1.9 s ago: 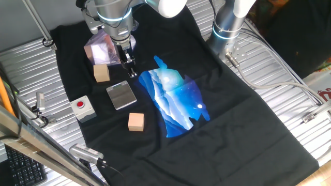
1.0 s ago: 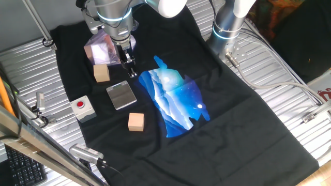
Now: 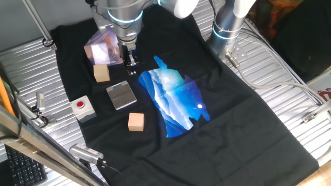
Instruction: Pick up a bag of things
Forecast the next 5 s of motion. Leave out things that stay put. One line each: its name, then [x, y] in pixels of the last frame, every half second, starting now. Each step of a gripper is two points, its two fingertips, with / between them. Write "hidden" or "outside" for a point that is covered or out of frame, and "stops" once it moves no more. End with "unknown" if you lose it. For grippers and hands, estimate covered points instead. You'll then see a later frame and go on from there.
gripper: [130, 74]/[125, 63] [128, 71]/[126, 68] [128, 69]/[128, 69] [128, 68]/[128, 68] [128, 68]/[128, 68] [126, 63]/[126, 63] [121, 47]/[121, 47] [116, 34]/[116, 34] [115, 31]/[115, 31] stops

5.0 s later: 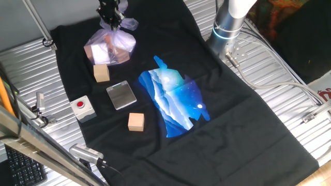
gripper: [114, 31]/[113, 31] [117, 32]/[110, 29] [120, 33]/[103, 27] [124, 35]/[106, 28] [125, 37]/[107, 31] [125, 39]/[107, 32] [122, 39]/[110, 34] [120, 39]/[112, 35] [116, 37]/[115, 37] stops

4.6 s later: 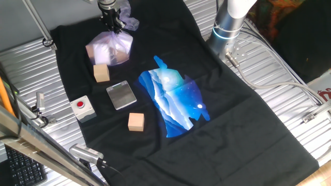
purple plastic bag of items: [113, 39] [113, 39] [113, 39] [113, 39] [112, 37] [116, 34] [118, 31] [108, 37] [109, 44] [112, 42] [112, 42]
gripper: [116, 37]/[115, 37] [116, 37]/[115, 37] [116, 37]/[115, 37] [112, 35]/[112, 35] [110, 28]/[110, 28] [111, 23]/[111, 23] [107, 20]/[107, 20] [98, 28]/[98, 28] [101, 34]/[101, 34] stops

